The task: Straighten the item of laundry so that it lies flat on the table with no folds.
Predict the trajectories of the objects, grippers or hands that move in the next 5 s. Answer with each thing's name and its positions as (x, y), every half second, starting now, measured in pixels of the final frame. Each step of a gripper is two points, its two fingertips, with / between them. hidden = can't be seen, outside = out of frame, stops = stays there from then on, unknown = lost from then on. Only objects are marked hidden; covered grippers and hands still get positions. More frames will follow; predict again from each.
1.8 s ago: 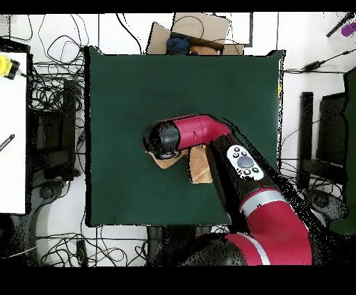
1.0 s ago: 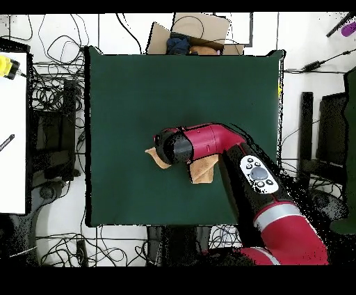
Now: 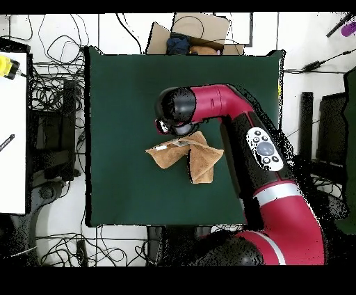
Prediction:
gripper: (167, 129)/(177, 124) (157, 126)/(165, 118) (166, 120)/(174, 112) (177, 111)/(187, 106) (193, 120)/(204, 117) (201, 130)/(213, 130) (209, 136)/(220, 137) (213, 147)/(224, 148) (199, 164)/(210, 165) (174, 179)/(185, 180) (164, 186)/(175, 187)

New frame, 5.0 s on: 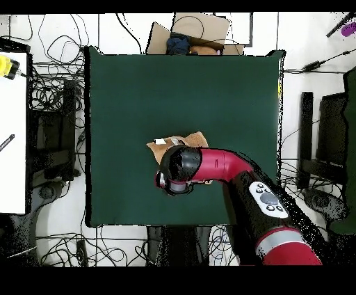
gripper: (164, 186)/(175, 187) (169, 167)/(179, 168) (173, 152)/(184, 153) (178, 146)/(189, 146) (191, 142)/(202, 140) (190, 138)/(201, 134) (188, 136)/(199, 132) (190, 141)/(200, 138) (192, 146)/(202, 142) (196, 144)/(196, 144) (195, 144)/(195, 144)

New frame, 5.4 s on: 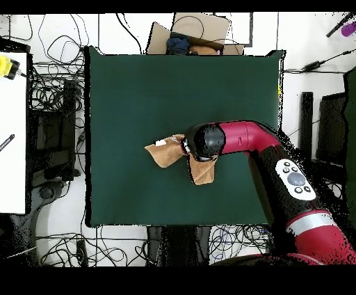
tan towel: (187, 156) (185, 157) (184, 160) (185, 163) (186, 162) (187, 158) (187, 157) (188, 159) (189, 163) (191, 167) (192, 167)
gripper: (192, 143)/(192, 143) (177, 155)/(177, 155) (166, 170)/(166, 170) (166, 178)/(166, 178) (173, 173)/(173, 173) (188, 161)/(188, 161) (188, 158)/(188, 158) (188, 160)/(188, 160) (181, 178)/(181, 178) (186, 184)/(186, 184) (186, 184)/(186, 184)

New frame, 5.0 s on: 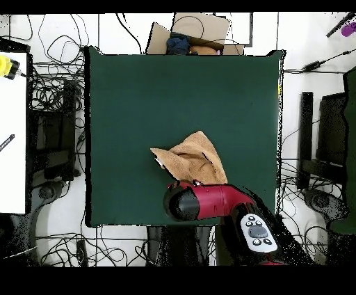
gripper: (186, 184)/(186, 184) (188, 181)/(188, 181) (190, 180)/(190, 180) (192, 179)/(192, 179) (192, 177)/(192, 177) (191, 177)/(191, 177) (193, 178)/(193, 178) (195, 177)/(195, 177) (200, 166)/(200, 166) (196, 176)/(196, 176) (183, 184)/(183, 184)

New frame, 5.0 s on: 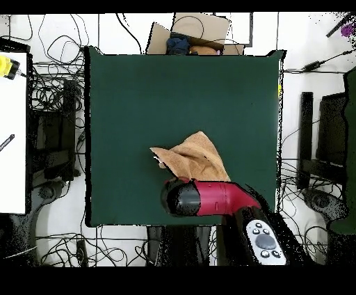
tan towel: (192, 168) (185, 175) (173, 192) (169, 201) (168, 199) (168, 198) (168, 198) (167, 198) (165, 201) stops
gripper: (183, 184)/(183, 184) (169, 196)/(169, 196) (153, 218)/(153, 218) (151, 229)/(151, 229) (157, 213)/(157, 213) (156, 206)/(167, 204) (156, 204)/(167, 202) (157, 200)/(168, 199) (161, 190)/(172, 189) (169, 171)/(180, 170) (187, 157)/(198, 158)

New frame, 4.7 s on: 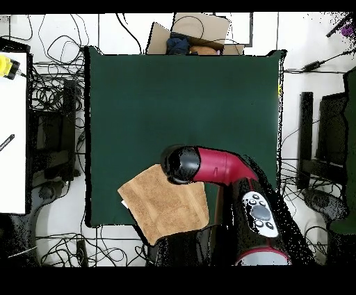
gripper: (175, 163)/(186, 163) (192, 160)/(203, 161) (189, 162)/(200, 163) (184, 168)/(193, 168) (183, 168)/(193, 168) (184, 168)/(189, 168) (186, 168)/(186, 168) (185, 168)/(186, 168) (185, 167)/(186, 167) (185, 167)/(186, 167) (184, 162)/(184, 162)

